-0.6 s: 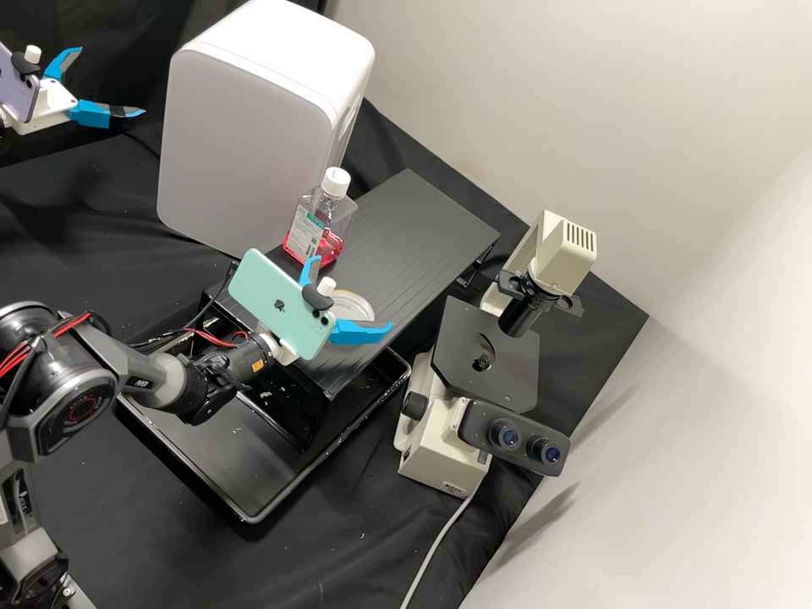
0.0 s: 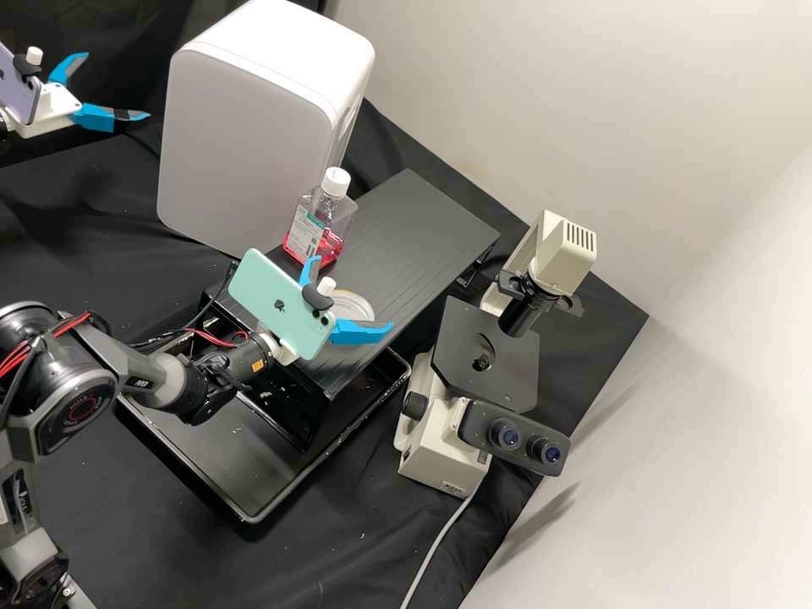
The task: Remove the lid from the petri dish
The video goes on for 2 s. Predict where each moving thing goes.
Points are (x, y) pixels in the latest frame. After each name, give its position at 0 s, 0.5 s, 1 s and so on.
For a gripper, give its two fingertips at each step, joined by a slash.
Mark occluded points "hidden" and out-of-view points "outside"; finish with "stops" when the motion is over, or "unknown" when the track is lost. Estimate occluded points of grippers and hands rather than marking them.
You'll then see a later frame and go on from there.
robot's left gripper: (141, 120)/(82, 63) (142, 184)/(108, 119) (128, 240)/(119, 171) (126, 296)/(134, 223) (134, 307)/(142, 233)

